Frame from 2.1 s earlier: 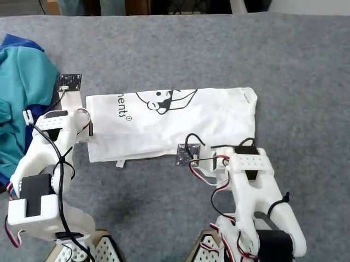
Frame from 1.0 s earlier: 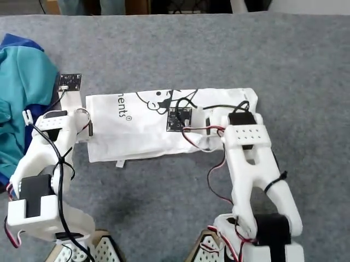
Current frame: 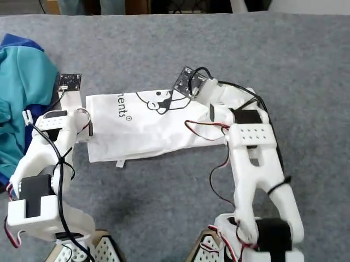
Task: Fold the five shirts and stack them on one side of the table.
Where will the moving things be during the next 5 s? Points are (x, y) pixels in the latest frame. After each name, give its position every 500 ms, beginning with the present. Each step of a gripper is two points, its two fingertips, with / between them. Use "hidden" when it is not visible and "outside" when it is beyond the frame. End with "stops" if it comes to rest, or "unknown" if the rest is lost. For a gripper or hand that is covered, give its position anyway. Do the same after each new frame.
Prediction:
white printed shirt: (168, 122) (168, 122) (168, 122) (168, 122) (168, 122) (168, 122) (168, 122) (168, 122) (165, 120) (159, 118) (153, 116)
left gripper: (90, 134)/(86, 135) (90, 134)/(86, 135) (90, 134)/(86, 135) (90, 134)/(86, 135) (90, 134)/(86, 135) (89, 134)/(84, 135) (90, 126)/(74, 128) (94, 123)/(74, 126) (93, 119)/(76, 121) (85, 113)/(75, 114) (77, 106)/(73, 107)
right gripper: (227, 127)/(235, 116) (223, 128)/(229, 120) (202, 125)/(207, 120) (212, 120)/(217, 114) (194, 129)/(199, 123) (222, 106)/(227, 101) (254, 96)/(261, 94) (267, 92)/(273, 91) (271, 93)/(277, 93) (279, 96)/(285, 96) (287, 99)/(293, 99)

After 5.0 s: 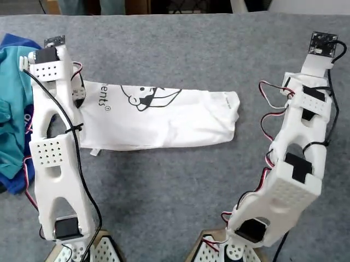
white printed shirt: (153, 116) (169, 116) (185, 115) (194, 116) stops
left gripper: (77, 106)/(73, 107) (128, 104)/(124, 104) (183, 103)/(178, 101) (224, 114)/(219, 112) (229, 98)/(211, 99) (116, 64)/(96, 68) (78, 106)/(72, 108) (92, 117)/(87, 119) (103, 127)/(98, 128) stops
right gripper: (287, 99)/(293, 99) (302, 100)/(308, 101) (314, 102)/(320, 104) (323, 103)/(328, 105) (323, 103)/(328, 105) (260, 75)/(268, 75) (207, 102)/(215, 97) (196, 101)/(206, 95) (188, 100)/(198, 94) (186, 101)/(191, 97) (201, 113)/(205, 110)

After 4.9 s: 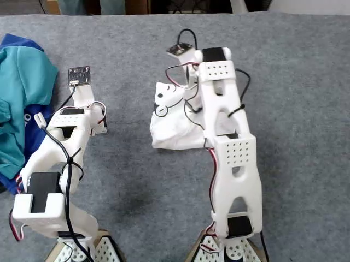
left gripper: (104, 127)/(99, 128) (104, 127)/(99, 128) (115, 120)/(110, 121) (127, 113)/(121, 113) (140, 105)/(135, 105) (153, 98)/(149, 97) (157, 91)/(152, 90) (158, 118)/(153, 117) (159, 146)/(155, 144) (155, 158)/(150, 156) (148, 109)/(143, 108)
right gripper: (197, 110)/(201, 108) (216, 123)/(220, 121) (231, 125)/(236, 123) (241, 126)/(246, 124) (241, 125)/(246, 123) (241, 124)/(246, 122) (241, 112)/(247, 110) (237, 108)/(242, 107) (232, 104)/(237, 103) (231, 104)/(236, 103) (237, 87)/(243, 86)

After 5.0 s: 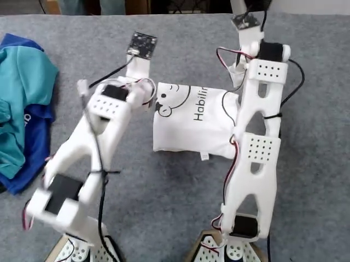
white printed shirt: (197, 120) (197, 120) (197, 121) (199, 119) (197, 120) (197, 120) (197, 119) (197, 119) (196, 119) (223, 114) (256, 109)
left gripper: (148, 109)/(143, 108) (162, 92)/(158, 91) (173, 98)/(169, 97) (176, 93)/(172, 92) (161, 100)/(156, 99) (134, 117)/(129, 116) (116, 130)/(111, 129) (113, 134)/(108, 134) (111, 139)/(106, 139) stops
right gripper: (237, 87)/(243, 86) (237, 111)/(243, 109) (231, 138)/(237, 136) (241, 131)/(246, 129) (247, 124)/(254, 123) (234, 137)/(244, 136) (224, 144)/(236, 144) (220, 142)/(232, 144) (216, 140)/(229, 143) (246, 131)/(256, 133) (284, 119)/(290, 122)

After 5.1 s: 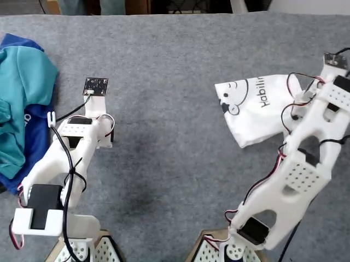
teal shirt: (19, 103) (19, 103) (19, 103) (19, 103) (31, 108) (79, 130) (114, 149) (131, 156) (129, 153) (126, 151) (123, 149)
left gripper: (110, 140)/(106, 141) (93, 136)/(88, 137) (49, 124)/(43, 128) (4, 112)/(0, 120) (37, 119)/(32, 123) (153, 147)/(149, 149) (165, 175)/(158, 176) (104, 137)/(90, 143) (89, 150)/(80, 154) (75, 163)/(69, 165) (55, 157)/(51, 159)
right gripper: (294, 116)/(299, 118) (300, 115)/(308, 118) (297, 112)/(308, 116) (274, 113)/(284, 116) (277, 115)/(286, 118) (292, 122)/(300, 125) (283, 128)/(291, 130) (241, 136)/(250, 135) (216, 136)/(225, 135) (191, 137)/(199, 134) (191, 136)/(201, 132)

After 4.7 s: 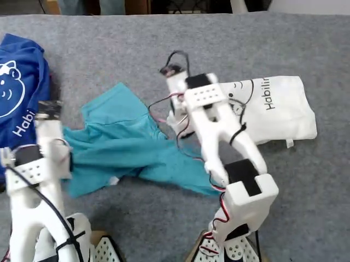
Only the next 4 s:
teal shirt: (126, 150) (121, 149) (122, 150) (122, 150) (122, 151) (122, 151) (123, 150) (122, 143) (119, 133)
left gripper: (70, 168)/(66, 169) (48, 151)/(44, 153) (51, 151)/(47, 153) (52, 153)/(49, 155) (54, 154)/(50, 157) (54, 154)/(50, 157) (54, 154)/(50, 157) (58, 136)/(54, 138) (59, 107)/(55, 110)
right gripper: (183, 137)/(191, 134) (196, 135)/(206, 131) (211, 175)/(222, 174) (204, 181)/(217, 178) (192, 180)/(206, 172) (192, 182)/(202, 177) (192, 182)/(199, 178) (182, 150)/(187, 147) (181, 116)/(186, 113)

